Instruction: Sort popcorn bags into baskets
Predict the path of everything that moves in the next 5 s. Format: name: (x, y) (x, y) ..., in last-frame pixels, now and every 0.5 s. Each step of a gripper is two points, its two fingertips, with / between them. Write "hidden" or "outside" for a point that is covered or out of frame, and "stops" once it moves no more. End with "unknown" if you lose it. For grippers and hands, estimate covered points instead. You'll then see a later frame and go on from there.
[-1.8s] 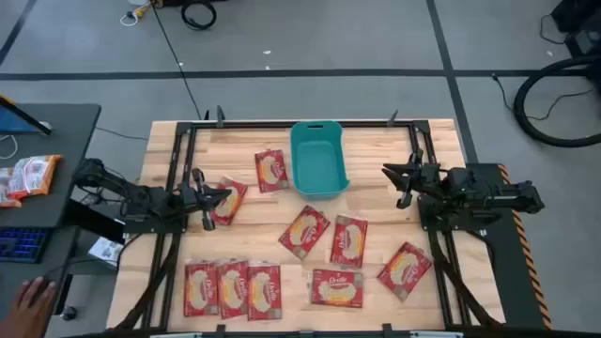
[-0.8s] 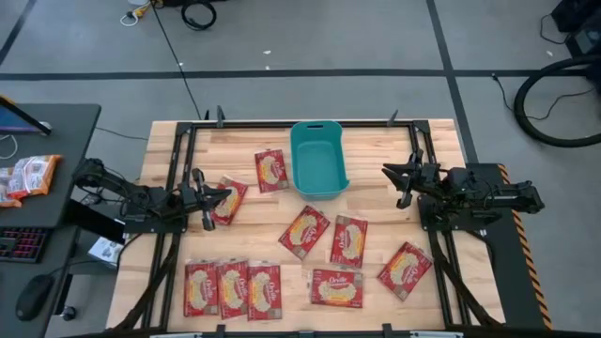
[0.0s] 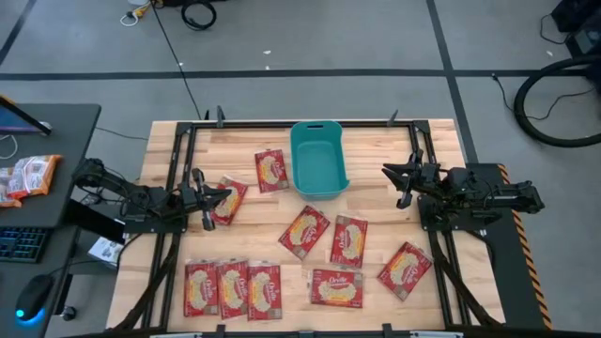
robot's left gripper: (232, 191)/(232, 192) (232, 190)/(232, 191) (231, 194)/(232, 195) (230, 193)/(230, 194) (244, 191)/(244, 192) (248, 195)/(251, 200) (249, 200)/(252, 206) (237, 199)/(244, 207) (230, 201)/(239, 210) (228, 201)/(236, 210) (230, 205)/(233, 208)
robot's right gripper: (381, 169)/(383, 165) (381, 169)/(383, 165) (381, 169)/(383, 165) (382, 169)/(383, 165) (386, 173)/(386, 169) (380, 184)/(379, 180) (366, 188)/(366, 184) stops

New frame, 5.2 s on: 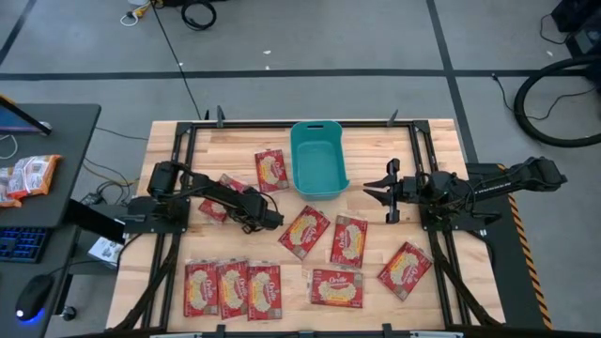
red popcorn bag: (221, 198) (232, 188) (257, 159) (286, 148) (297, 154) (308, 159) (317, 164) (315, 170) stops
robot's left gripper: (231, 207)/(231, 207) (234, 190)/(234, 190) (256, 160)/(256, 160) (286, 153)/(286, 153) (312, 159)/(312, 160) (312, 158)/(312, 158) (313, 159)/(312, 159) (317, 153)/(312, 155) (289, 150)/(286, 157) (270, 164)/(270, 170) (257, 175)/(259, 181)

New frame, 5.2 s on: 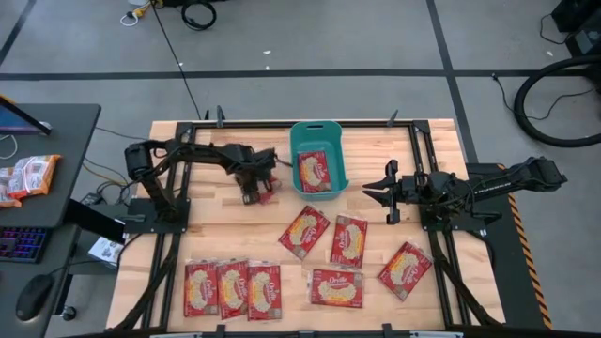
red popcorn bag: (259, 181) (244, 193) (244, 193) (244, 193) (245, 194) (247, 195) (259, 176) (286, 158) (312, 160) (315, 164) (312, 168)
robot's left gripper: (248, 186)/(250, 191) (243, 196)/(243, 203) (238, 203)/(238, 214) (239, 195)/(237, 207) (239, 199)/(238, 206) (242, 203)/(242, 203) (247, 179)/(247, 179) (279, 151)/(279, 151) (309, 160)/(309, 160) stops

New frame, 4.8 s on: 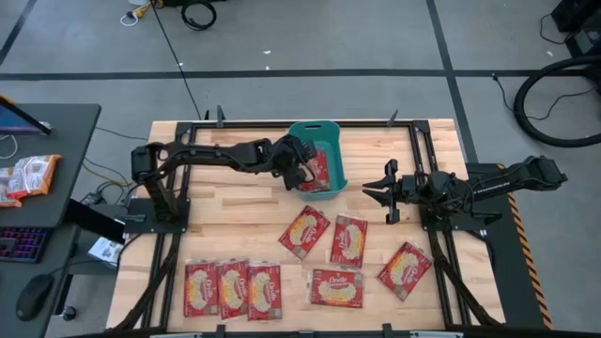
red popcorn bag: (304, 232) (304, 232) (303, 231) (295, 229) (284, 227) (265, 224) (264, 221) (264, 221) (263, 221) (272, 224) (279, 224)
robot's left gripper: (311, 156)/(305, 159) (317, 180)/(314, 187) (313, 222)/(310, 229) (307, 234)/(304, 242) (280, 228)/(279, 235) (262, 218)/(262, 226) (254, 212)/(249, 217) (253, 214)/(248, 219) (253, 218)/(247, 222) (262, 224)/(257, 227) (266, 228)/(266, 228)

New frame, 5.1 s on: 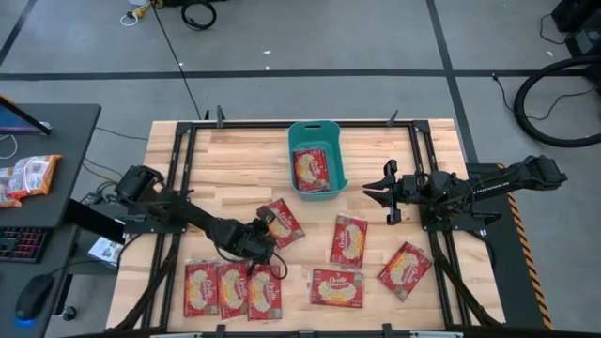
red popcorn bag: (280, 224) (278, 225) (276, 225) (275, 225) (275, 225) (275, 221) (276, 220) (297, 207) (312, 196) (317, 179) (327, 167)
robot's left gripper: (267, 226)/(267, 226) (271, 209)/(271, 209) (271, 223)/(269, 227) (270, 232)/(263, 243) (271, 227)/(265, 237) (267, 229)/(267, 230) (270, 222)/(270, 222) (286, 208)/(286, 208) (298, 194)/(298, 194) (307, 175)/(307, 175) (317, 166)/(317, 166)

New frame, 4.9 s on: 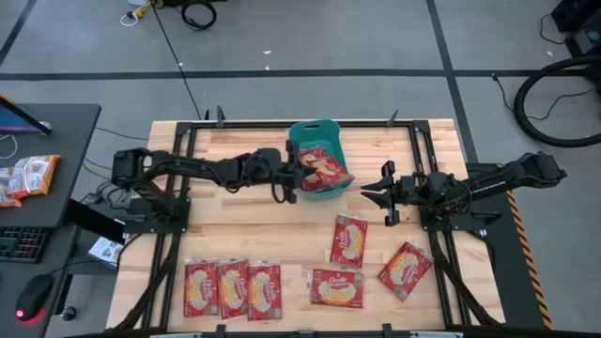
red popcorn bag: (327, 172) (323, 161) (318, 152) (312, 136) (311, 136) (312, 141) (311, 140) (311, 142) (311, 140) (313, 145) (317, 156)
robot's left gripper: (317, 169)/(317, 169) (314, 159)/(314, 159) (308, 154)/(308, 154) (300, 142)/(300, 142) (302, 142)/(302, 142) (303, 145)/(303, 145) (302, 143)/(302, 143) (301, 145)/(301, 145) (301, 143)/(301, 143) (302, 147)/(302, 147) (303, 149)/(303, 153)

